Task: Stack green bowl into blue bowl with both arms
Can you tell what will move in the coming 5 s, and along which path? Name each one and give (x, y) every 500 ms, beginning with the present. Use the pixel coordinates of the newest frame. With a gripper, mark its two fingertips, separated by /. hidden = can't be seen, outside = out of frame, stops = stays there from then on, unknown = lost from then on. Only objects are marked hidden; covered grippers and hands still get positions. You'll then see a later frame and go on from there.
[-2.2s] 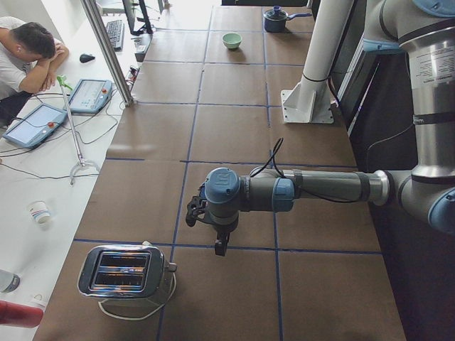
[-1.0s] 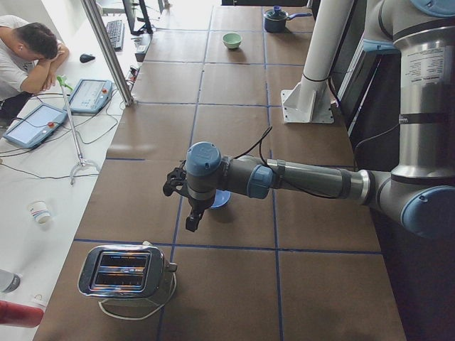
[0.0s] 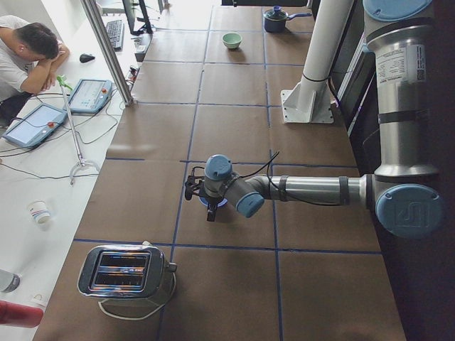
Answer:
blue bowl: (213, 197) (213, 197) (211, 189) (209, 176) (208, 125) (213, 107) (220, 99) hidden hidden hidden hidden
robot's left gripper: (212, 217)/(215, 197) (213, 215)/(215, 196) (213, 210)/(214, 199) (212, 191)/(212, 190) (209, 135)/(209, 135) (223, 111)/(223, 110) (223, 108)/(223, 108) (223, 108)/(222, 103) (218, 114)/(216, 100) (199, 161)/(205, 145) (200, 226)/(207, 204)
robot's right gripper: (237, 9)/(236, 3) (237, 9)/(236, 3) (237, 9)/(236, 3) (237, 9)/(236, 3) (238, 9)/(236, 3) (238, 9)/(236, 3) (238, 9)/(236, 3) (237, 9)/(236, 3) (235, 9)/(234, 4) (231, 12)/(229, 7) (229, 14)/(228, 10)

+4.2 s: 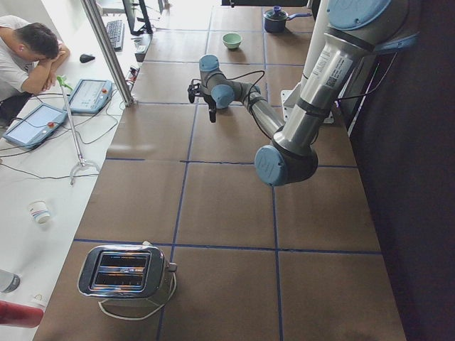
green bowl: (232, 40) (232, 40) (232, 40) (232, 40) (232, 40) (227, 45) (221, 51) (215, 57) (217, 72) (219, 88) (220, 93)
robot's left gripper: (212, 127)/(213, 113) (193, 186)/(201, 168) (210, 240)/(217, 215) (215, 245)/(222, 220) (215, 244)/(221, 219) (214, 243)/(220, 218) stops
robot's right gripper: (234, 9)/(232, 4) (230, 12)/(228, 8) (229, 17)/(229, 12) (230, 31)/(230, 26) (234, 40)/(234, 36) (234, 40)/(234, 39) (228, 39)/(228, 39) (220, 55)/(220, 55) (222, 80)/(222, 80) (224, 88)/(225, 87) (225, 90)/(226, 90)

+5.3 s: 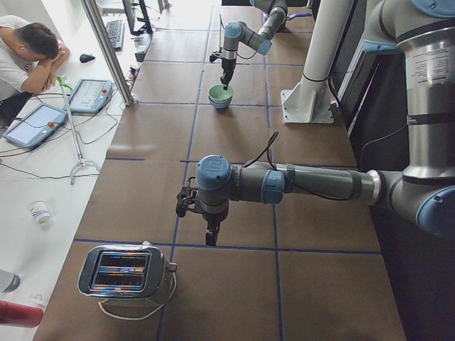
robot's left gripper: (214, 241)/(219, 216) (214, 241)/(219, 216) (214, 241)/(219, 216) (214, 241)/(219, 216) (214, 242)/(218, 217) (215, 241)/(218, 216) (212, 237)/(216, 212) (213, 240)/(217, 215) (221, 248)/(224, 222) stops
robot's right gripper: (227, 91)/(227, 91) (228, 91)/(228, 91) (227, 91)/(227, 91) (224, 92)/(227, 88) (212, 75)/(217, 68) (207, 38)/(207, 30) (222, 12)/(220, 6) (238, 6)/(237, 1) stops

